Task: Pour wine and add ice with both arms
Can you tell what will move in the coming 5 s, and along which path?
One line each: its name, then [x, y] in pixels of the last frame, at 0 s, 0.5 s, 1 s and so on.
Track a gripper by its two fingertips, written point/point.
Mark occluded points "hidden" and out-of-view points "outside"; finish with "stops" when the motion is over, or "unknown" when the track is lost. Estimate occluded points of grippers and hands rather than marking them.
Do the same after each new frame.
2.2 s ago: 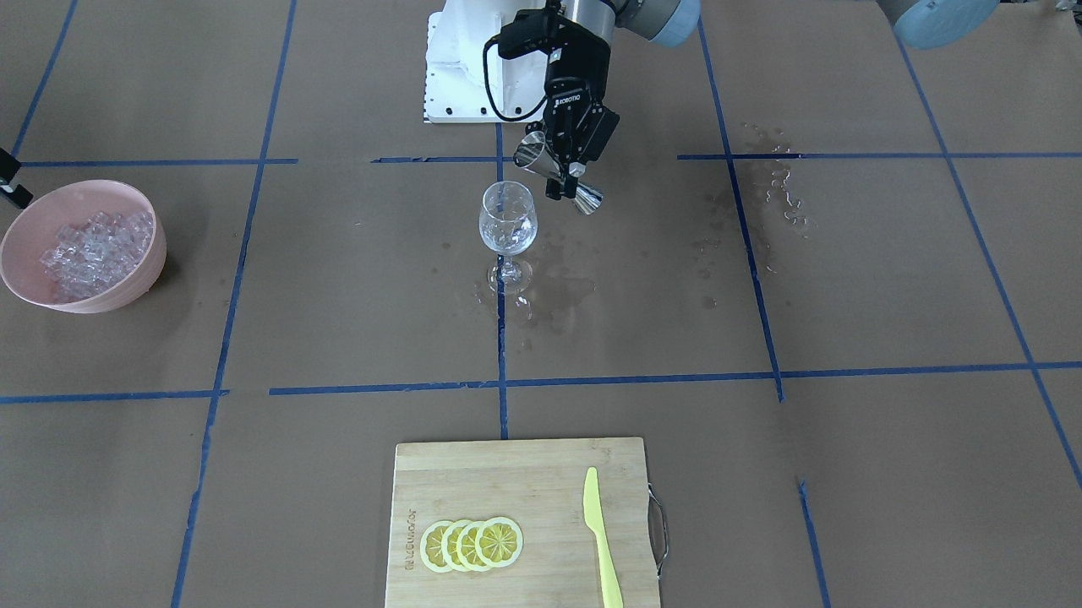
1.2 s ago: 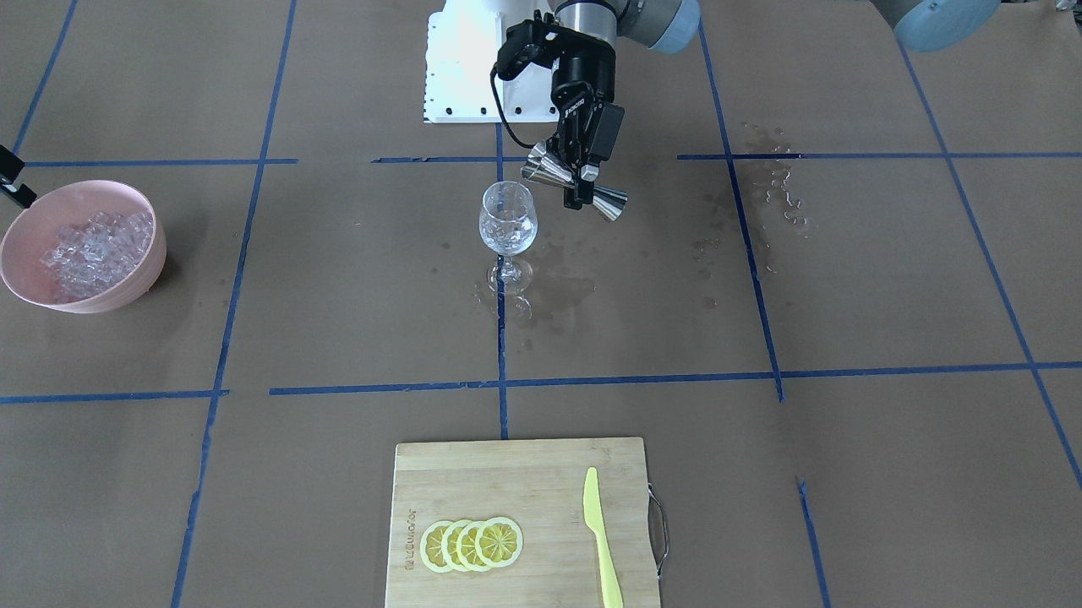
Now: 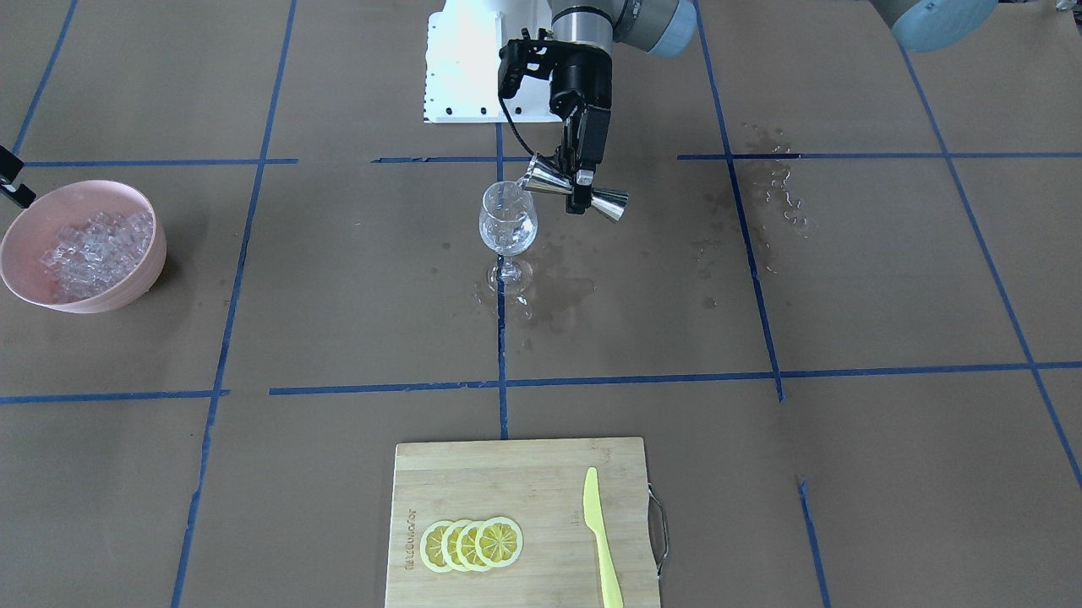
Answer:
steel jigger: [573, 189] [578, 185] [580, 181] [581, 177] [639, 180] [722, 186] [805, 192] [820, 197] stops
robot's left gripper: [582, 209]/[577, 214] [585, 202]/[583, 209] [584, 199]/[583, 206] [587, 196]/[582, 202] [621, 203]/[612, 210] [741, 218]/[729, 223] [826, 213]/[811, 218] [834, 218]/[817, 221] [830, 223]/[813, 224] stops
robot's right gripper: [29, 204]/outside [29, 204]/outside [29, 204]/outside [30, 204]/outside [31, 205]/outside [31, 205]/outside [28, 220]/outside [41, 242]/outside [73, 248]/[9, 247] [105, 247]/[44, 246] [120, 249]/[64, 247]

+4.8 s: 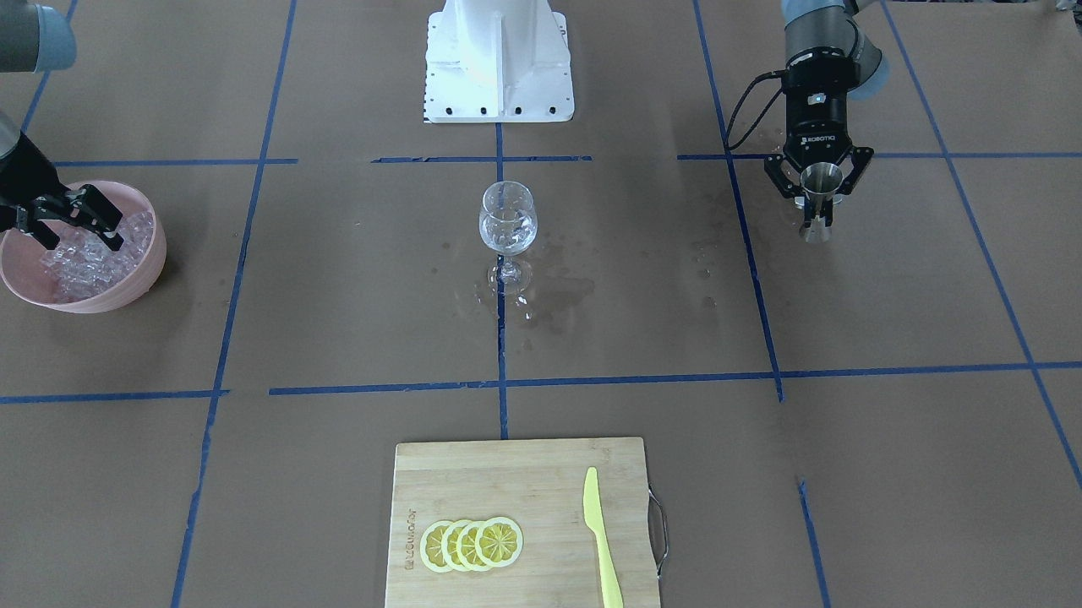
steel jigger: [818, 201] [816, 202] [815, 202] [813, 204] [810, 209] [807, 213] [804, 217] [800, 219] [797, 222] stops
clear ice cube: [90, 250] [90, 250] [90, 250] [88, 248] [79, 240] [71, 232] [65, 217] [60, 201] [60, 187] [75, 180] [97, 173]
robot's left gripper: [827, 224]/[811, 225] [826, 224]/[809, 225] [824, 225]/[808, 226] [823, 225]/[806, 226] [820, 225]/[804, 226] [813, 234]/[797, 234] [794, 238]/[780, 236] stops
robot's right gripper: [117, 248]/[58, 247] [120, 250]/[72, 248] [118, 251]/[76, 249] [106, 252]/[89, 251] [103, 247]/[86, 246] [88, 235]/[72, 235] [83, 217]/[67, 219] [73, 195]/[57, 199] [82, 186]/[66, 192] [93, 178]/[76, 186] [107, 171]/[91, 180]

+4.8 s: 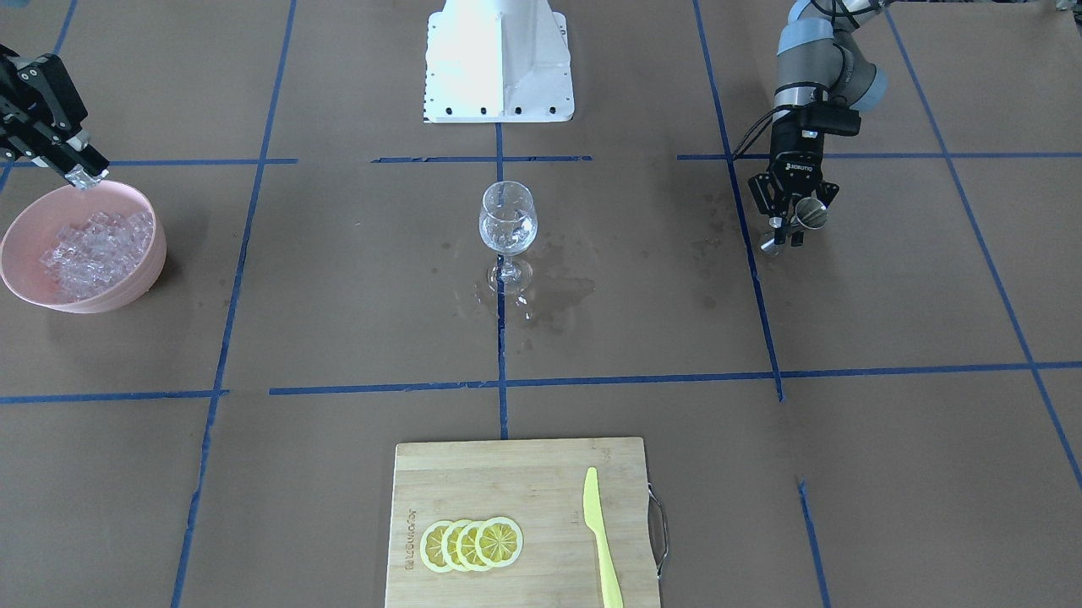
clear ice cube: [85, 176] [119, 170] [154, 163] [215, 165] [299, 174] [375, 180] [444, 185] [505, 189] [502, 186] [500, 183] [502, 197]
robot's left gripper: [795, 246]/[782, 244] [804, 245]/[773, 241] [813, 239]/[758, 232] [809, 234]/[755, 224] [802, 215]/[749, 204] [800, 184]/[748, 171] [800, 147]/[745, 137] [800, 146]/[745, 136] [792, 144]/[734, 135] [795, 143]/[736, 135] [802, 144]/[742, 136]
robot's right gripper: [102, 174]/[85, 183] [115, 168]/[99, 177] [166, 160]/[150, 170] [214, 153]/[199, 164] [308, 166]/[292, 178] [407, 194]/[391, 205] [498, 206]/[480, 215] [520, 192]/[502, 199] [509, 187]/[492, 192] [512, 185]/[494, 190] [530, 174]/[480, 190]

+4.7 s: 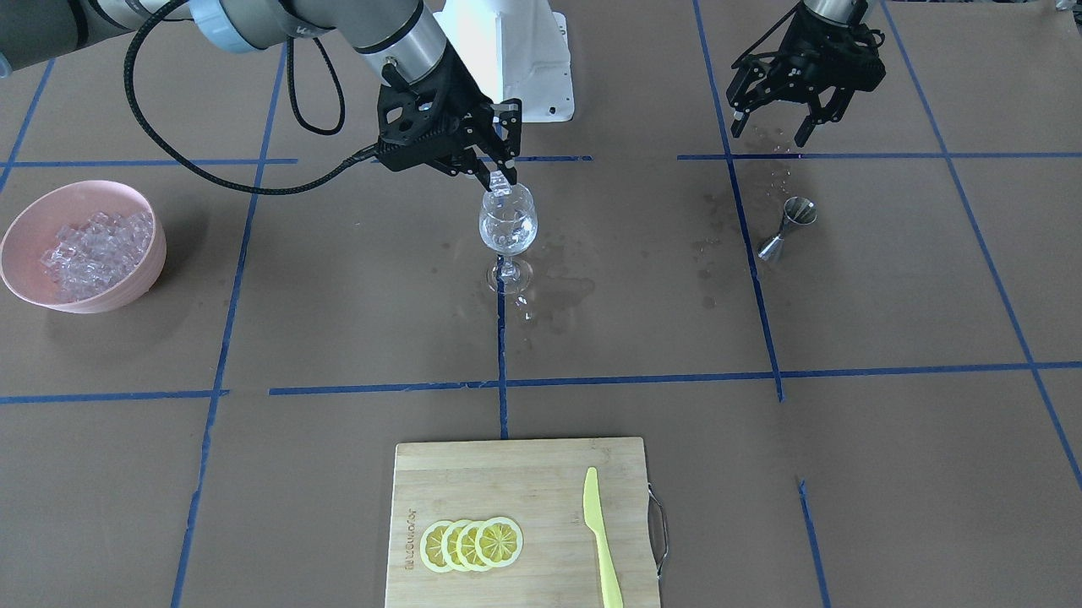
clear ice cube: [499, 182] [503, 205] [507, 226] stops
robot's left gripper: [796, 144]/[737, 135] [820, 147]/[759, 138] [941, 168]/[867, 156] outside/[1033, 196] outside outside outside outside outside stops
robot's right gripper: [516, 184]/[494, 190] [531, 169]/[467, 188] [466, 177]/[400, 195] [332, 204]/[264, 223] [125, 242]/[46, 261] outside outside outside outside outside outside

